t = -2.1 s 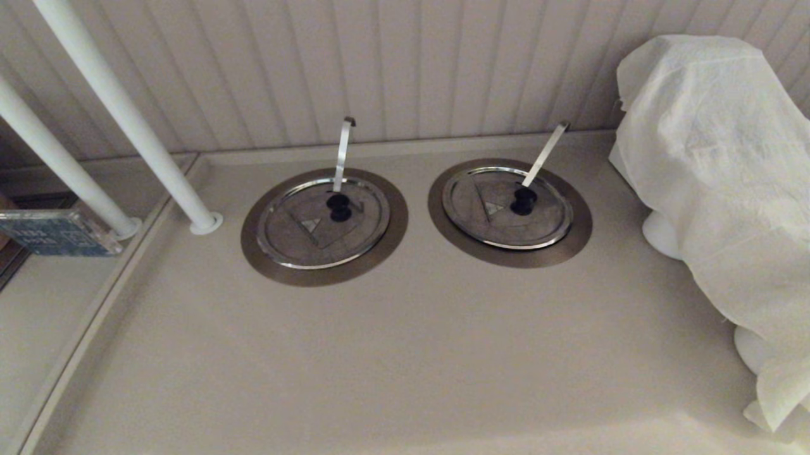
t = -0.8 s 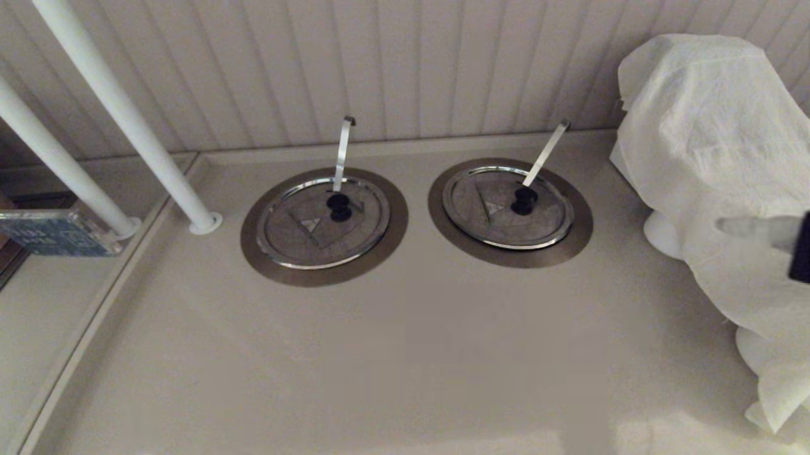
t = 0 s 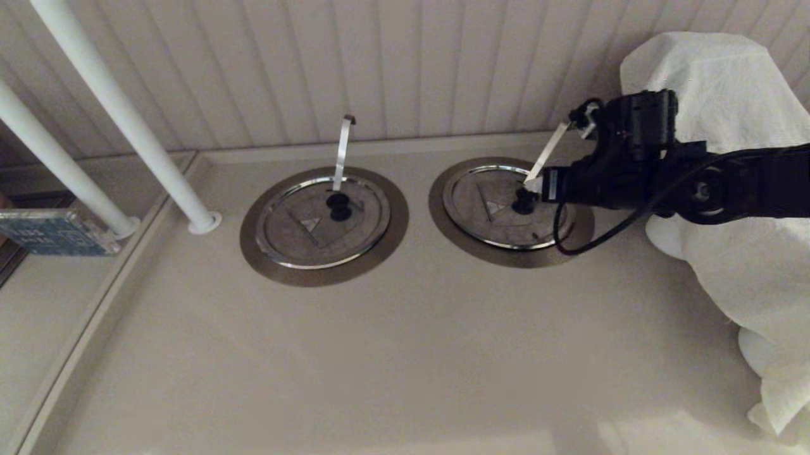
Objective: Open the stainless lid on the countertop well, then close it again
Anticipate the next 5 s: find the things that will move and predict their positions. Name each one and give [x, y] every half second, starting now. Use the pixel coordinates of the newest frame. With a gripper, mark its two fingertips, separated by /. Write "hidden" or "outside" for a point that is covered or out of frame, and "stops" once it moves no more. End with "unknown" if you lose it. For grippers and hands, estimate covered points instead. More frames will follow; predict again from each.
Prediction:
hinged stainless lid with black knob: [511, 201] [511, 201] [511, 201] [511, 201] [511, 201] [511, 201] [511, 201] [511, 201] [511, 199] [502, 194] [482, 194]
robot's right gripper: [531, 183]/[559, 183] [509, 177]/[550, 178] [509, 184]/[550, 185] [505, 193]/[545, 194] [504, 190]/[544, 191] [502, 191]/[542, 192] [500, 193]/[539, 194] [494, 192]/[533, 194] [493, 180]/[532, 182] [479, 166]/[520, 169] [447, 168]/[490, 170]

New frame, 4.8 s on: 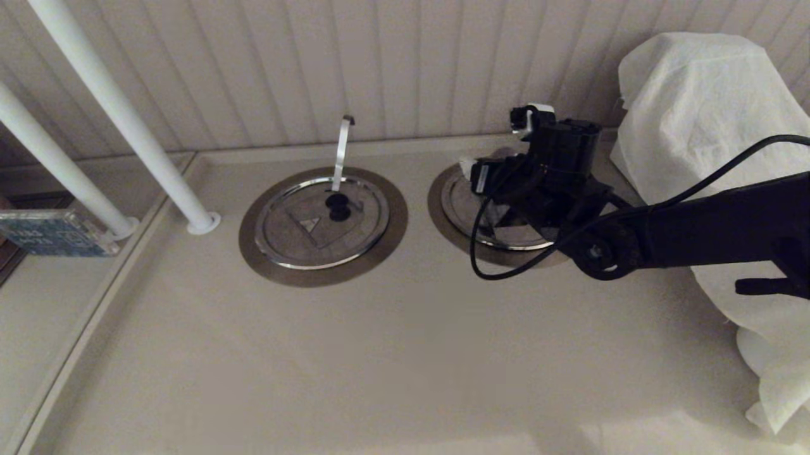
hinged stainless lid with black knob: [495, 191] [468, 198] stops
robot's right gripper: [458, 166]/[500, 168] [431, 175]/[475, 175] [431, 145]/[481, 148] [519, 145]/[564, 147] [541, 156]/[580, 162] [531, 160]/[566, 165] [519, 164]/[553, 168] [519, 160]/[545, 163] [520, 164]/[521, 164] [533, 148]/[534, 148] [541, 124]/[542, 124]

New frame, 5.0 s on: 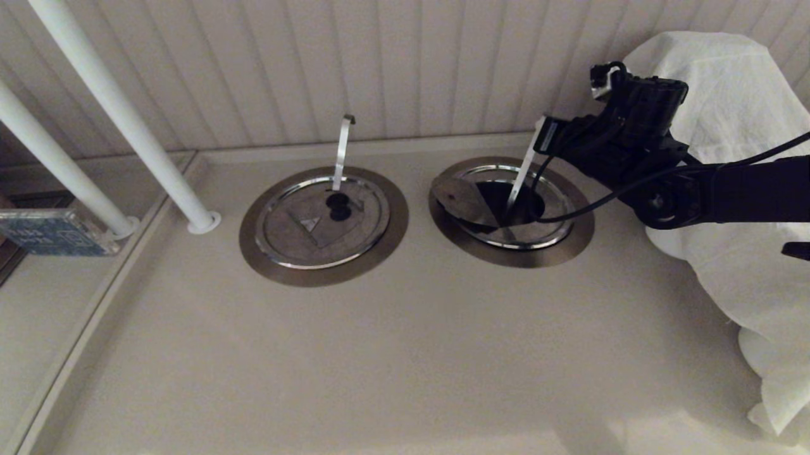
metal ladle with hooked handle: [525, 164] [525, 164] [525, 164] [525, 164] [525, 164] [525, 164] [526, 162] [529, 156] [537, 149] stops
robot's right gripper: [541, 124]/[542, 124] [538, 138]/[539, 138] [520, 144]/[546, 147] [506, 149]/[539, 152] [508, 151]/[542, 152] [508, 153]/[541, 154] [518, 154]/[530, 154] [524, 152]/[525, 152] [532, 131]/[533, 131] [541, 118]/[541, 118] [532, 124]/[533, 124]

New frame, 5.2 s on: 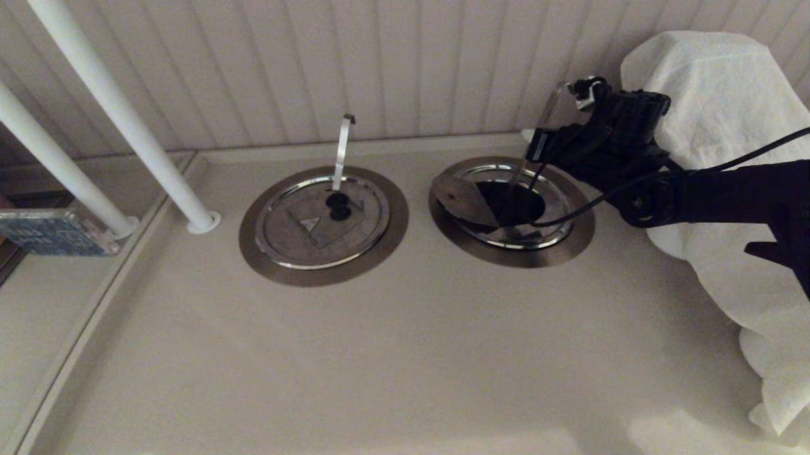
metal ladle with hooked handle: [532, 148] [532, 147] [543, 157] [550, 150] [551, 149] [551, 149] [549, 154] [529, 165] [527, 166] [540, 171] [549, 172]
robot's right gripper: [528, 130]/[528, 130] [529, 128]/[529, 128] [540, 142]/[541, 142] [549, 133]/[549, 133] [525, 132]/[526, 132] [541, 133]/[542, 133] [549, 133]/[549, 133] [533, 134]/[534, 134] [529, 138]/[530, 138] [542, 146]/[543, 145] [558, 142]/[559, 141]

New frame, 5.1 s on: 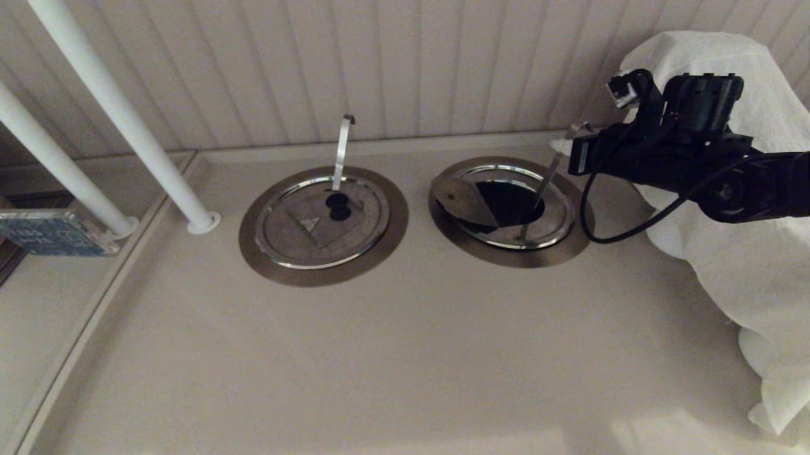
hinged stainless lid with black knob: [464, 202] [464, 202] [464, 202] [464, 202] [464, 202] [464, 202] [464, 202] [464, 202] [466, 199] [468, 196] [485, 188]
metal ladle with hooked handle: [551, 172] [543, 168] [535, 166] [528, 165] stops
robot's right gripper: [556, 141]/[557, 141] [548, 135]/[549, 135] [543, 139]/[543, 139] [529, 133]/[553, 134] [517, 154]/[555, 149] [491, 179]/[538, 160] [471, 206]/[521, 175] [451, 223]/[501, 187] [443, 224]/[492, 189] [454, 212]/[503, 182] [478, 187]/[531, 158]

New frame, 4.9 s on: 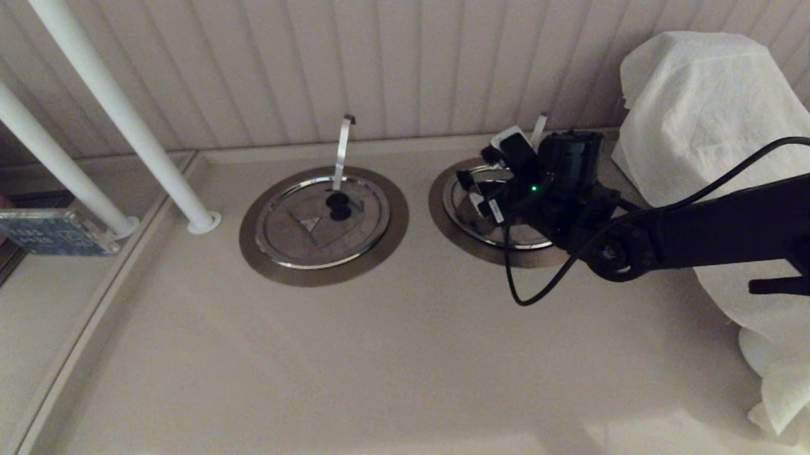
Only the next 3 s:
hinged stainless lid with black knob: [481, 190] [503, 192] [511, 201] stops
robot's right gripper: [474, 192]/[526, 163] [521, 152]/[581, 126] [525, 144]/[587, 117] [537, 143]/[594, 133] [636, 186]/[639, 186] outside outside

